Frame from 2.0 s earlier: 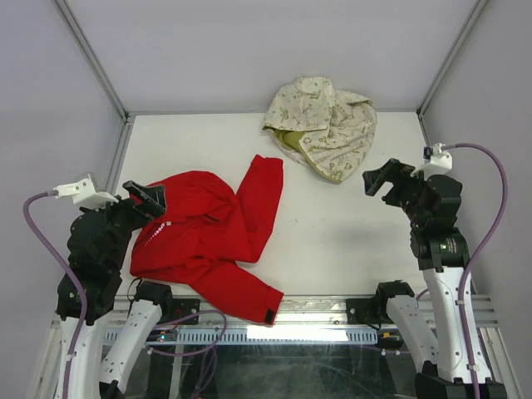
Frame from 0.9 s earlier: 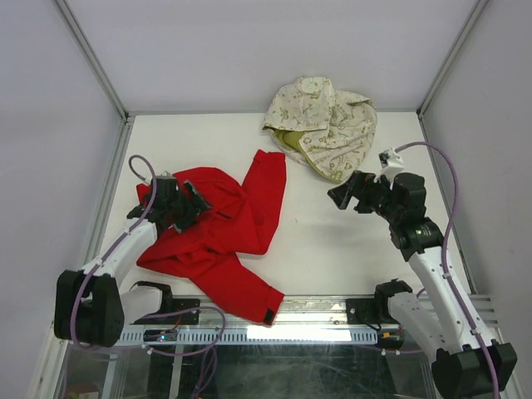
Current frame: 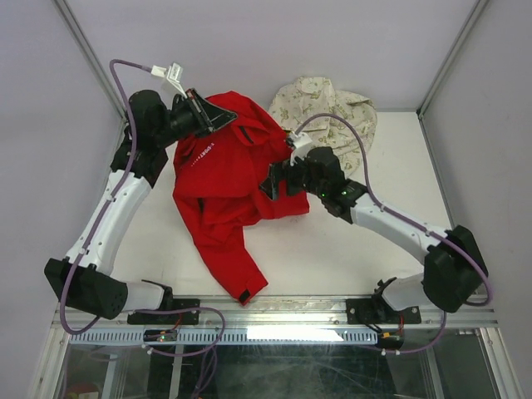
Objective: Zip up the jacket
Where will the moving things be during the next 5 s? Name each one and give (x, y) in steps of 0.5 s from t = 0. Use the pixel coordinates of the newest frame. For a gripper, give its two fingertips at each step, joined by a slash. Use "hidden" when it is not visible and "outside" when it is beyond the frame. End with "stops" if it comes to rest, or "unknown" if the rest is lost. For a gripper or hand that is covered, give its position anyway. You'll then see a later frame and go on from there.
red jacket: (232, 179) (215, 140) (228, 129) (244, 153) (271, 176) (272, 173) (277, 171) stops
robot's left gripper: (234, 113)/(235, 113) (190, 58)/(191, 58) (168, 54)/(169, 54) (215, 60)/(219, 60) (216, 92)/(241, 92) (205, 172)/(231, 171) (221, 220)/(244, 223) (251, 181)/(252, 181) (230, 212)/(252, 214) (218, 222)/(233, 225) (255, 179)/(256, 179)
robot's right gripper: (261, 185)/(282, 174) (280, 100)/(280, 100) (311, 67)/(311, 67) (322, 84)/(323, 84) (314, 120)/(338, 116) (279, 199)/(303, 191) (275, 225)/(299, 219) (280, 220)/(305, 214) (285, 224)/(311, 217) (284, 225)/(310, 220) (288, 221)/(314, 216)

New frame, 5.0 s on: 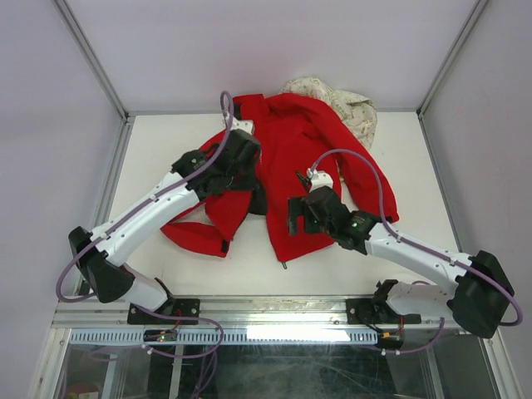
robot's left gripper: (252, 182)/(252, 182) (255, 218)/(258, 217) (257, 215)/(267, 212) (238, 194)/(255, 185) (223, 198)/(242, 188) (228, 224)/(245, 215) (241, 235)/(258, 227) (240, 240)/(258, 232) (233, 242)/(251, 233) (238, 244)/(255, 235) (255, 246)/(269, 239)
robot's right gripper: (288, 222)/(314, 217) (284, 225)/(309, 219) (276, 242)/(297, 233) (266, 255)/(284, 242) (279, 247)/(279, 247) (269, 232)/(269, 232) (280, 244)/(281, 243) (263, 243)/(278, 239) (273, 245)/(281, 241) (281, 240)/(281, 240) (287, 243)/(287, 243)

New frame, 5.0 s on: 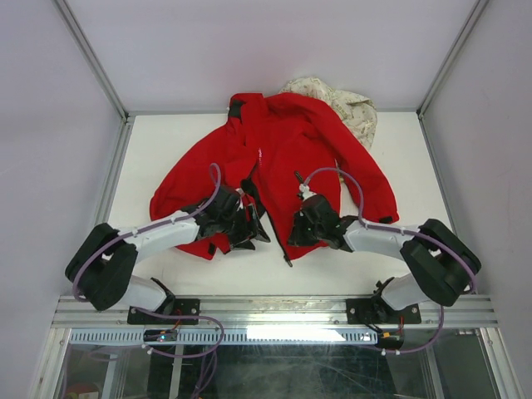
robot's left gripper: (255, 246)/(269, 240) (273, 246)/(282, 241) (283, 242)/(288, 239) (284, 242)/(285, 241) (281, 227)/(281, 226) (279, 217)/(279, 217) (279, 218)/(279, 218) (274, 213)/(274, 213) (267, 215)/(271, 217) (267, 224)/(270, 224) (246, 227)/(259, 228)
robot's right gripper: (287, 243)/(287, 243) (293, 242)/(293, 242) (291, 242)/(291, 242) (291, 242)/(291, 242) (287, 229)/(290, 230) (278, 231)/(287, 228) (277, 230)/(278, 228) (274, 232)/(275, 232) (272, 226)/(272, 226) (268, 223)/(268, 223) (273, 218)/(273, 218)

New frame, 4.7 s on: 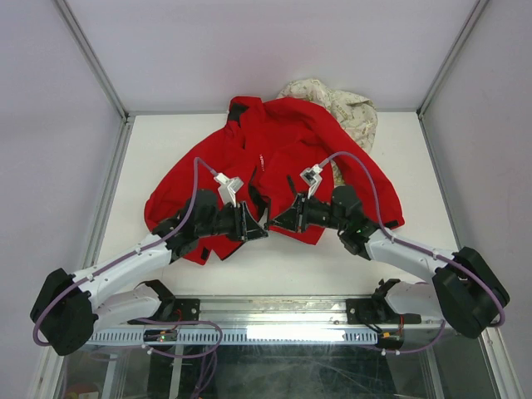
robot's left gripper: (263, 232)/(267, 232) (232, 222)/(253, 225) (215, 238)/(234, 245) (237, 252)/(244, 253) (250, 245)/(264, 246) (233, 249)/(246, 255) (234, 259)/(241, 262) (248, 254)/(249, 255) (236, 185)/(236, 185) (235, 169)/(235, 168) (256, 197)/(257, 197)
robot's right gripper: (270, 220)/(270, 220) (276, 219)/(276, 219) (277, 220)/(277, 220) (283, 217)/(283, 217) (290, 218)/(290, 218) (291, 222)/(291, 222) (291, 221)/(291, 221) (291, 222)/(291, 222) (285, 201)/(285, 201) (280, 193)/(280, 193) (273, 202)/(273, 202)

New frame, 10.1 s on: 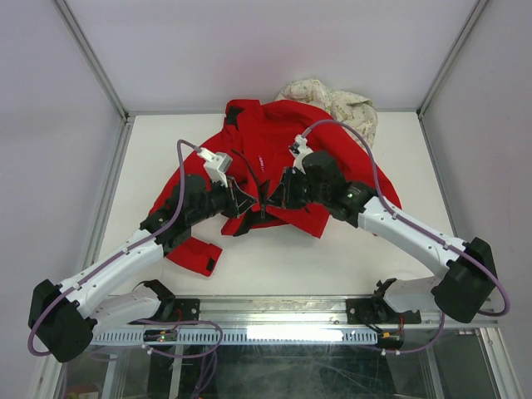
robot's left gripper: (255, 199)/(256, 199) (254, 201)/(257, 201) (254, 202)/(257, 200) (255, 204)/(256, 204) (254, 208)/(254, 208) (256, 210)/(257, 210) (257, 212)/(257, 212) (258, 228)/(258, 228) stops
robot's right gripper: (267, 201)/(267, 201) (264, 200)/(264, 200) (262, 198)/(262, 198) (262, 199)/(262, 199) (262, 200)/(262, 200) (262, 199)/(262, 199) (262, 199)/(262, 199) (269, 200)/(279, 190) (267, 256)/(274, 232) (260, 243)/(269, 223) (265, 236)/(269, 227)

